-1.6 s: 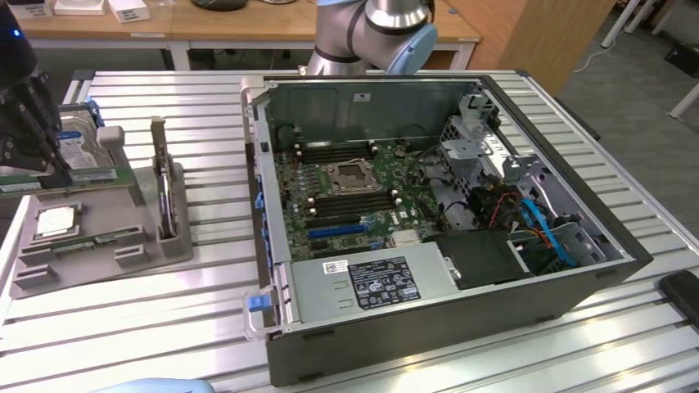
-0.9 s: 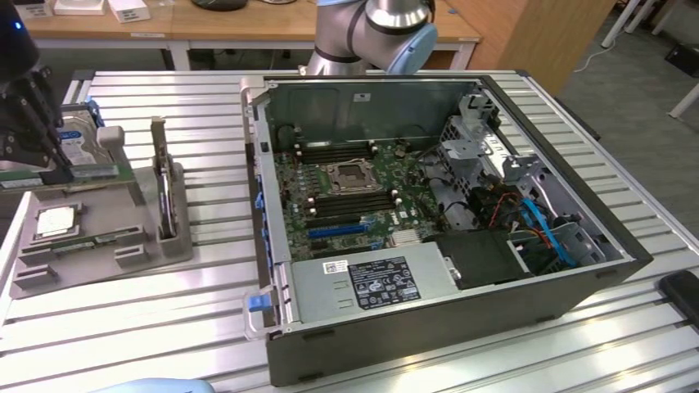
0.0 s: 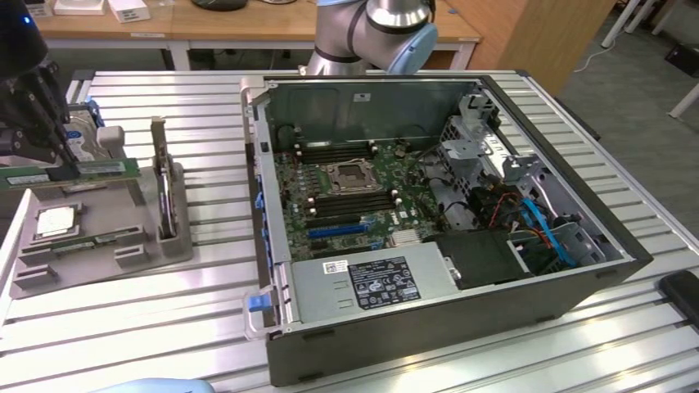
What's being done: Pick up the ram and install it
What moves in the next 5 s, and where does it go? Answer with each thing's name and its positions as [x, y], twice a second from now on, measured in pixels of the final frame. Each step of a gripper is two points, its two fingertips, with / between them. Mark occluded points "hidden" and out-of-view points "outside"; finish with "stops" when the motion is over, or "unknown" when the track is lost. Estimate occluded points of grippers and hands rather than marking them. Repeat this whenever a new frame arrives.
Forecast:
green RAM stick: [67, 174] [67, 174] [67, 173] [68, 170] [68, 168] [69, 166] [71, 164] [79, 163] [86, 162] [94, 162] [99, 160]
gripper: [65, 173]/[64, 176] [65, 173]/[64, 175] [65, 172]/[64, 175] [63, 168]/[62, 170] [61, 163]/[60, 166] [61, 163]/[60, 165] [69, 162]/[68, 165] [83, 161]/[82, 164] [99, 160]/[98, 163] stops

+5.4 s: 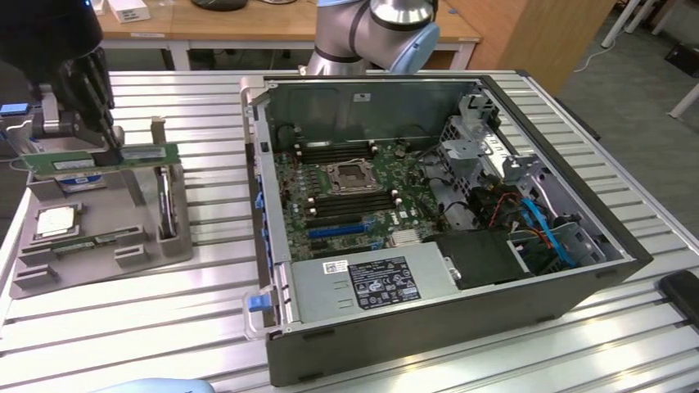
green RAM stick: [103, 159] [114, 158] [126, 156] [137, 155] [148, 153] [156, 152] [164, 152] [171, 151] [180, 150] [190, 149] [199, 149]
gripper: [108, 158]/[107, 161] [114, 157]/[114, 159] [123, 155]/[122, 158] [135, 154]/[134, 156] [149, 153]/[149, 155] [166, 151]/[166, 154] [168, 151]/[168, 153] [174, 150]/[173, 153] [182, 150]/[182, 152] [191, 149]/[191, 151] [201, 148]/[201, 150]

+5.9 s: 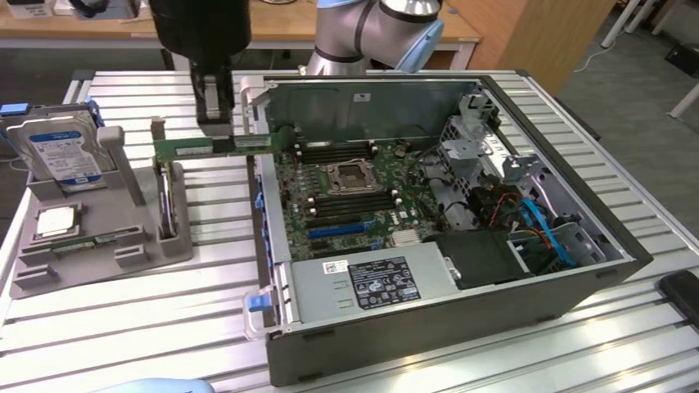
green RAM stick: [217, 147] [231, 146] [245, 144] [259, 143] [273, 141] [288, 140] [303, 138] [318, 138] [331, 138] [343, 137] [355, 135]
gripper: [220, 146]/[220, 148] [232, 145]/[232, 147] [245, 144]/[245, 146] [259, 142]/[259, 145] [274, 141]/[274, 143] [289, 140]/[289, 142] [303, 139]/[304, 141] [318, 138]/[319, 140] [332, 137]/[332, 139] [345, 136]/[346, 138] [355, 134]/[356, 136]

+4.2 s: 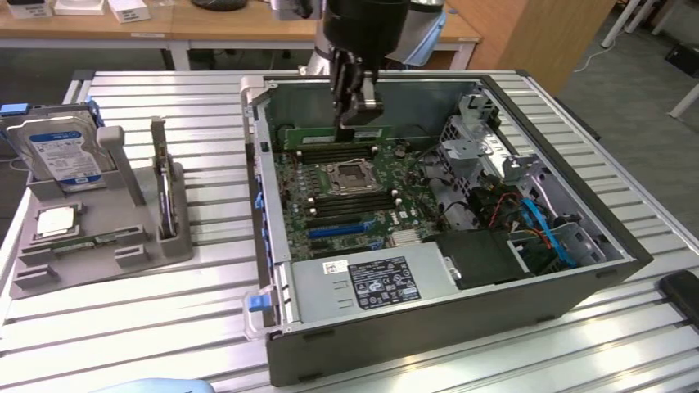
green RAM stick: [336, 138] [348, 136] [357, 134] [362, 131] [364, 128] [367, 124] [369, 119] stops
gripper: [337, 136]/[338, 138] [350, 135]/[350, 137] [357, 133]/[358, 135] [361, 130]/[362, 132] [364, 127]/[365, 129] [366, 123]/[367, 125] [368, 119]/[369, 121] stops

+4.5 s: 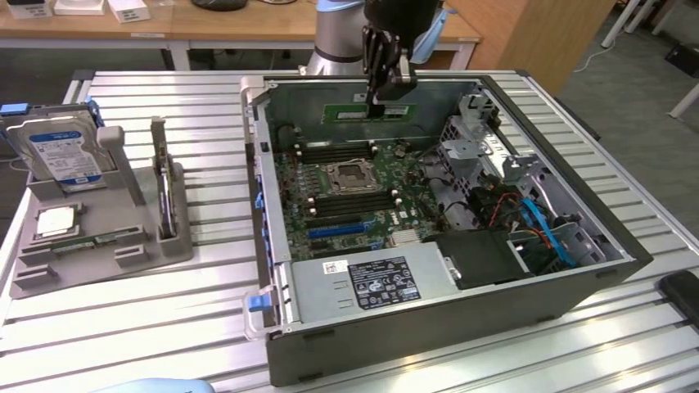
green RAM stick: [370, 114] [370, 116] [370, 118] [369, 120] [369, 122] [368, 127] [367, 132] [367, 136] [367, 140] [367, 144] [367, 146]
gripper: [369, 113]/[369, 115] [368, 114]/[369, 115] [369, 115]/[370, 117] [369, 118]/[370, 119] [368, 122]/[369, 124] [368, 126]/[368, 128] [367, 131]/[368, 133] [366, 135]/[367, 137] [366, 139]/[366, 141] [366, 143]/[367, 145] [367, 147]/[367, 149]

